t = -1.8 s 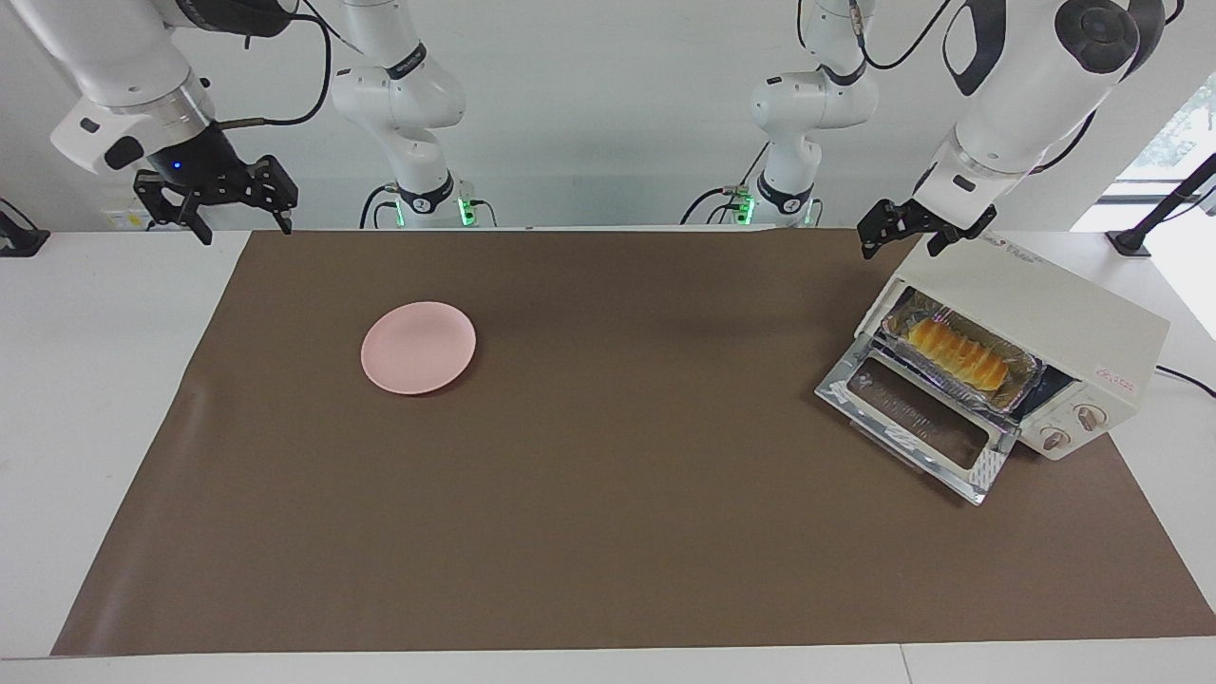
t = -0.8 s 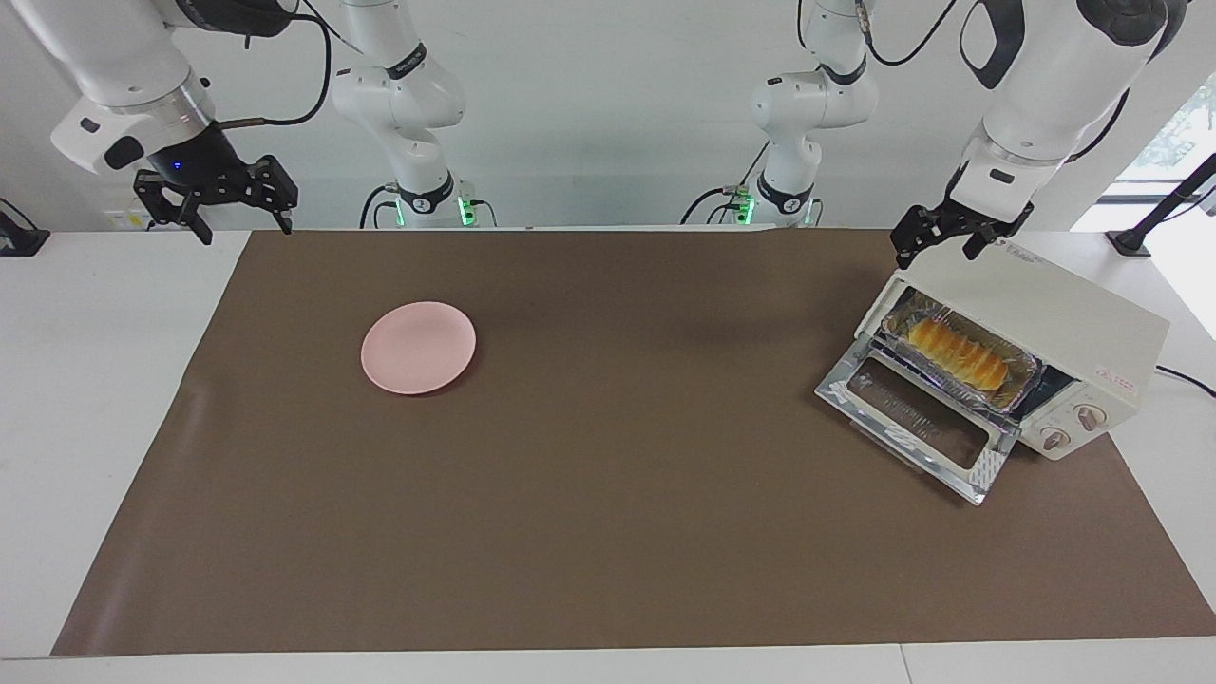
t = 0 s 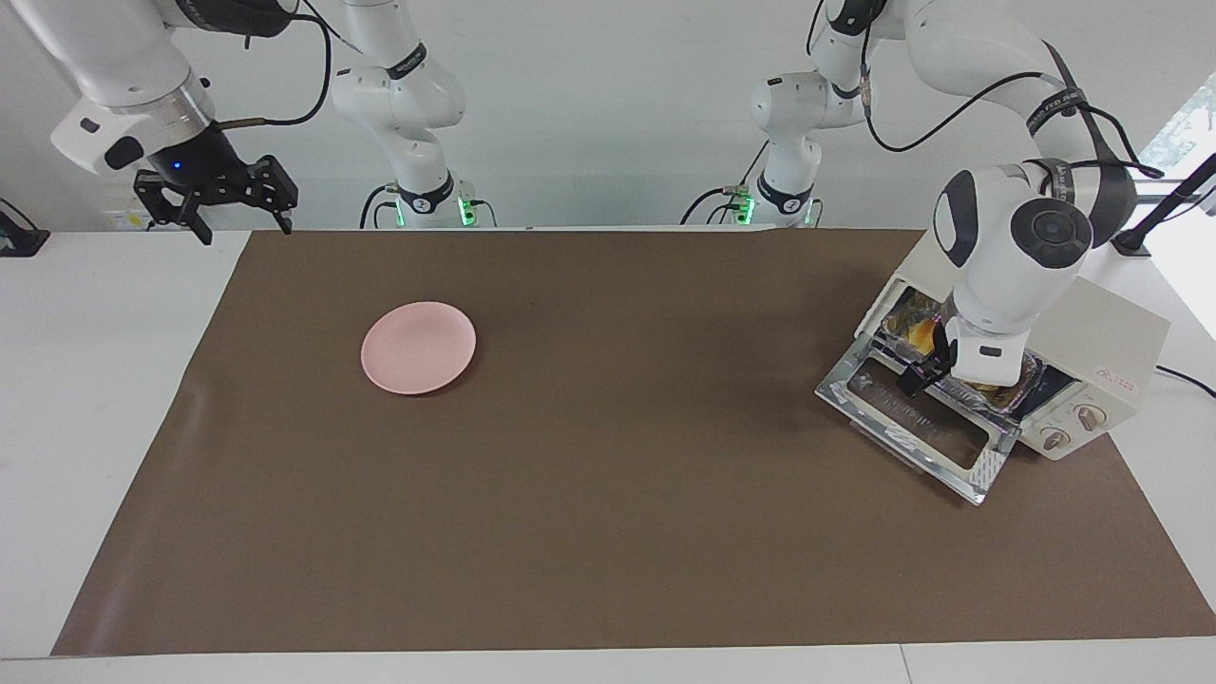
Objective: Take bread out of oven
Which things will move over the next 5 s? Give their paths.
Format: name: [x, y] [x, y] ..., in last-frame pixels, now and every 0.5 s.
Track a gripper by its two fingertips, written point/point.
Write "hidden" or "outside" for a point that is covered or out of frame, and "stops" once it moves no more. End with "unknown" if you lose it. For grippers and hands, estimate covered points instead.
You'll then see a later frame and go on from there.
foil tray: [956, 353] [955, 354] [949, 362] [918, 390] [705, 398] [671, 407] [659, 407] stops
golden ridged bread: [958, 353] [957, 354] [951, 365] [922, 399] [704, 407] [669, 414] [660, 414] stops
robot's left gripper: [914, 393]/[960, 363] [898, 394]/[939, 367] [911, 387]/[923, 379] [872, 395]/[873, 395] [651, 395]/[651, 395] [629, 404]/[629, 404] [617, 399]/[623, 399] [646, 397]/[698, 386] [867, 304]/[930, 291] [882, 252]/[943, 241] [878, 248]/[939, 240]
robot's right gripper: [211, 238]/[285, 229] [211, 238]/[285, 229] [211, 238]/[285, 229] [211, 238]/[285, 229] [211, 238]/[285, 229] [211, 237]/[285, 228] [227, 238]/[300, 228] [285, 243]/[356, 235] [389, 285]/[454, 282] [534, 348]/[591, 350] [570, 409]/[622, 416]

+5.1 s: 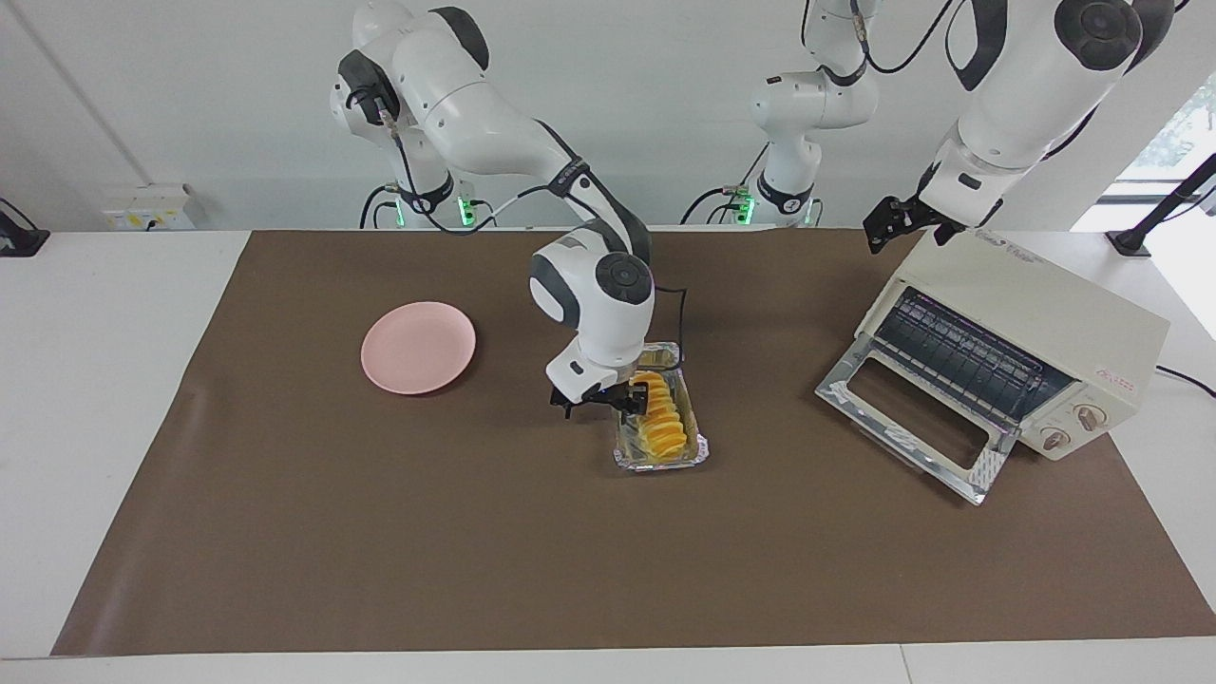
foil tray: [654, 407] [648, 407] [635, 410] [531, 442] [439, 480] [422, 494] stops
golden ridged bread: [656, 414] [654, 416] [641, 418] [539, 450] [451, 489] [437, 500] [437, 500] [437, 500] [436, 500] [431, 503] [420, 496]
robot's right gripper: [569, 415]/[620, 421] [591, 427]/[610, 429] [592, 429]/[593, 429] [471, 461]/[472, 462] [393, 506]/[394, 506] [379, 525]/[380, 524] [355, 508]/[390, 502] [378, 489]/[441, 478] [399, 500]/[458, 490] [412, 505]/[447, 499] [415, 496]/[424, 495]

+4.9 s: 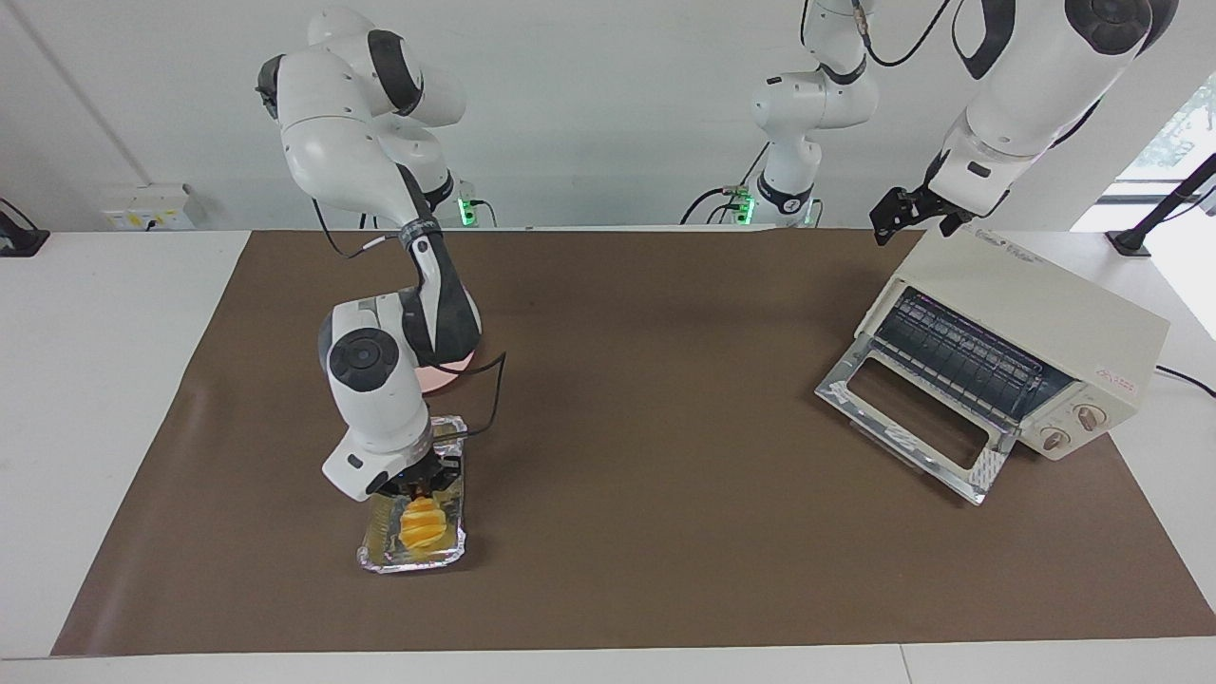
golden ridged bread: [424, 500] [402, 468] [419, 386] [434, 352] [431, 346] [437, 344] stops
robot's right gripper: [416, 499]/[427, 498] [397, 461]/[405, 461] [416, 365]/[424, 365] [433, 344]/[439, 343] [428, 338]/[434, 337] [424, 338]/[440, 337] [385, 329]/[440, 326] [312, 300]/[378, 293] [251, 232]/[324, 224] [244, 232]/[317, 222] [234, 234]/[307, 227]

